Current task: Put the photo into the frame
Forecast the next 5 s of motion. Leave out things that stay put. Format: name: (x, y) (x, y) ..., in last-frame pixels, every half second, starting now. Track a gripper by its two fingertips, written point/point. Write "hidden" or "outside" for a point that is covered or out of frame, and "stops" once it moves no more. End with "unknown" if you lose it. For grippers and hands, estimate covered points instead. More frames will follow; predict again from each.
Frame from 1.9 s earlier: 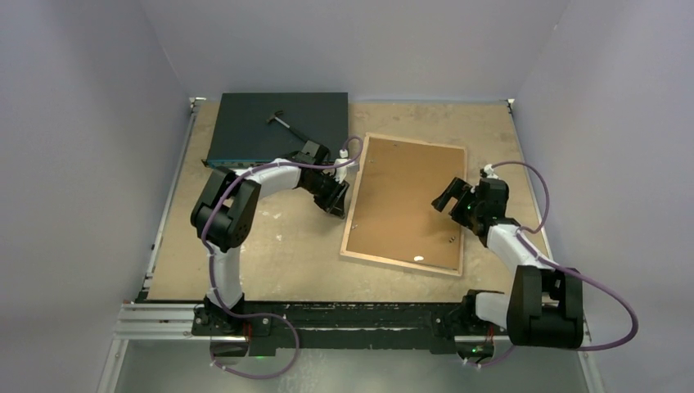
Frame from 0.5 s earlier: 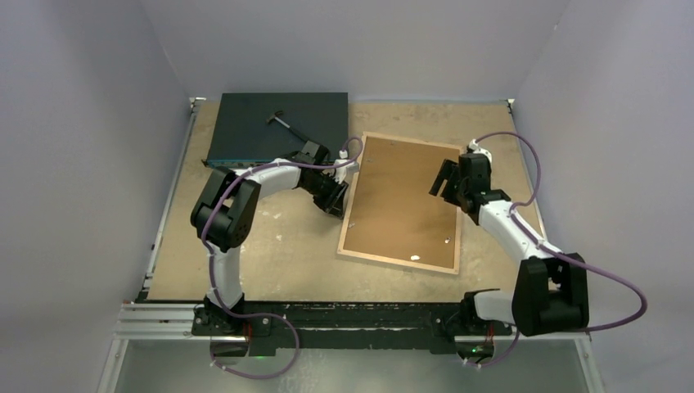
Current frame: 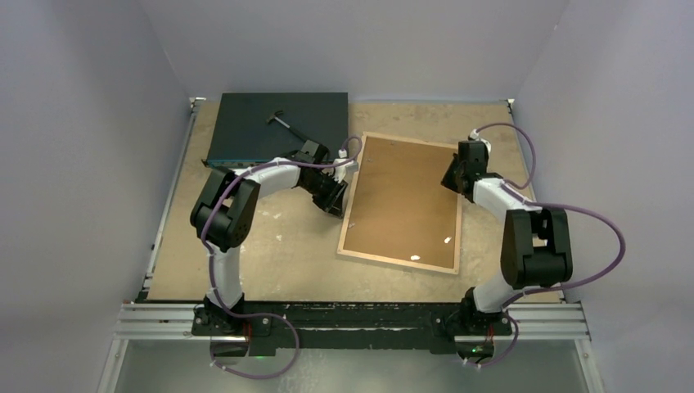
robot's left gripper: (340, 213)/(343, 216) (340, 212)/(342, 214) (340, 213)/(344, 216) (338, 222)/(341, 224) (343, 221)/(345, 223) (346, 224)/(348, 225) (353, 226)/(354, 227) (353, 227)/(354, 227) (353, 227)/(354, 227) (353, 227)/(354, 227) (349, 217)/(353, 219)
robot's right gripper: (446, 181)/(447, 181) (442, 186)/(444, 187) (400, 167)/(405, 168) (363, 218)/(373, 218) (352, 229)/(362, 230) (352, 233)/(360, 233) (354, 233)/(363, 233) (354, 233)/(362, 233) (353, 230)/(361, 230) (352, 229)/(359, 229) (367, 191)/(379, 191)

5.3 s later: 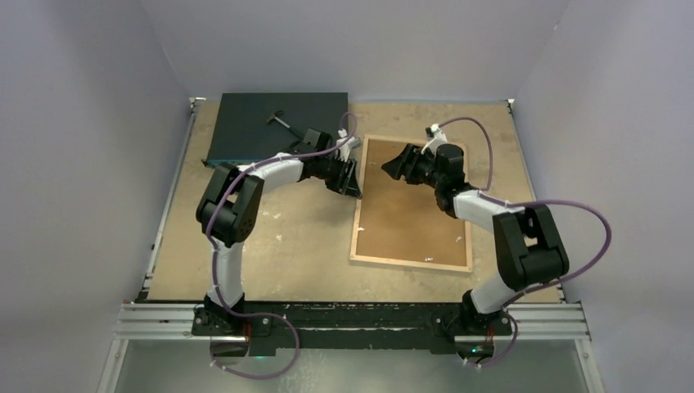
robot's right gripper: (383, 166)/(397, 168) (375, 156)/(387, 158) (367, 153)/(378, 154) (363, 160)/(372, 160) stops

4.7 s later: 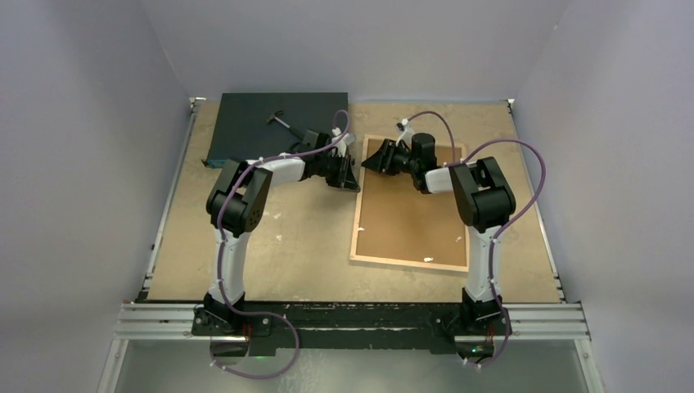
wooden picture frame: (413, 201) (413, 201) (413, 201) (413, 201) (413, 201) (422, 203) (437, 207) (437, 207) (437, 207) (439, 207) (448, 206)
robot's left gripper: (359, 189)/(360, 189) (359, 189)/(360, 189) (359, 189)/(360, 189) (358, 190)/(359, 190) (346, 195)/(348, 196) (364, 219)/(366, 220) (377, 231)/(379, 233) (331, 177)/(335, 179) (336, 190)/(340, 194) (375, 233)/(377, 238) (411, 243)/(412, 248)
robot's right gripper: (362, 164)/(370, 165) (360, 163)/(367, 164) (359, 163)/(366, 164) (358, 162)/(367, 164) (402, 122)/(425, 129) (423, 131)/(446, 143) (404, 131)/(428, 140) (401, 129)/(426, 134) (460, 126)/(484, 139) (455, 129)/(476, 144) (430, 120)/(451, 132)

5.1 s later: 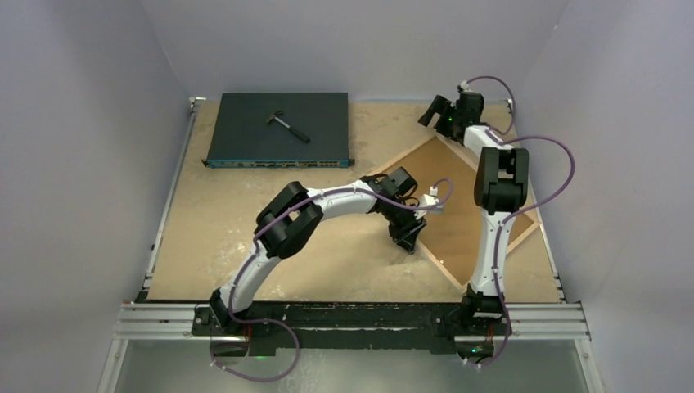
wooden picture frame: (450, 206) (433, 216) (416, 227) (416, 233) (416, 233) (410, 233) (395, 231) (383, 228) stops
robot's left gripper: (412, 246)/(413, 252) (400, 262)/(402, 269) (359, 221)/(363, 229) (326, 217)/(333, 221) (328, 209)/(338, 215) (323, 199)/(333, 205) (312, 214)/(322, 221) (303, 216)/(309, 220) (301, 218)/(305, 221) (302, 225)/(305, 227) (304, 225)/(306, 227)
robot's right gripper: (419, 122)/(439, 132) (384, 141)/(404, 146) (346, 164)/(365, 166) (387, 142)/(409, 149) (482, 171)/(504, 192) (472, 190)/(491, 211) (443, 180)/(463, 198) (424, 165)/(444, 182) (380, 163)/(403, 170) (321, 242)/(337, 235) (309, 261)/(323, 252)

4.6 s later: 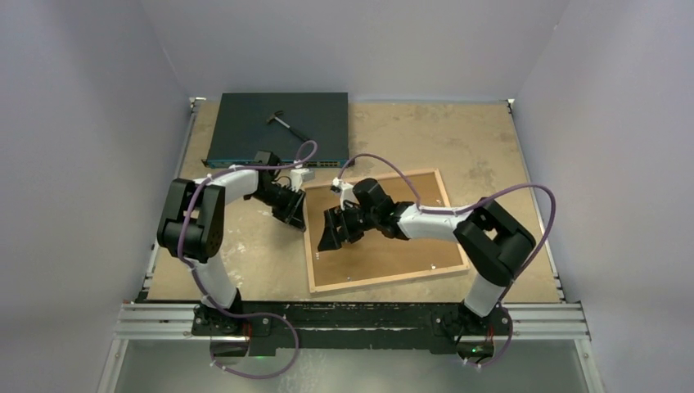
robot's right gripper: (318, 249)/(334, 241) (307, 265)/(321, 256) (306, 269)/(319, 260) (309, 271)/(323, 261) (319, 272)/(334, 261) (317, 272)/(331, 260) (315, 270)/(329, 260) (308, 265)/(321, 255) (305, 264)/(318, 254) (300, 263)/(313, 253) (308, 260)/(320, 248)

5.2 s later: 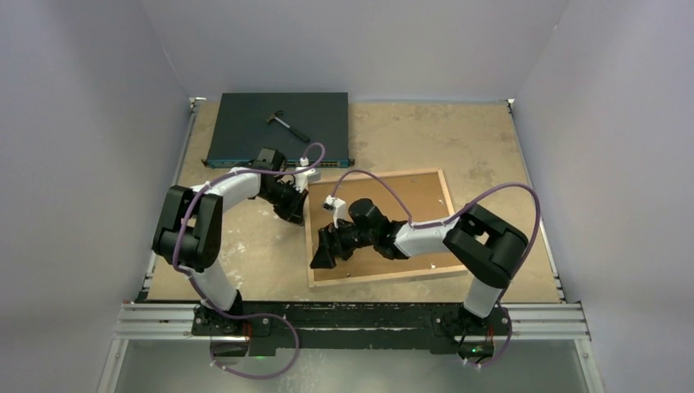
robot's right gripper: (311, 266)/(324, 255) (307, 264)/(319, 253) (305, 262)/(316, 252) (303, 259)/(315, 250) (301, 253)/(314, 245) (309, 256)/(322, 247) (307, 260)/(320, 251) (303, 259)/(317, 251) stops

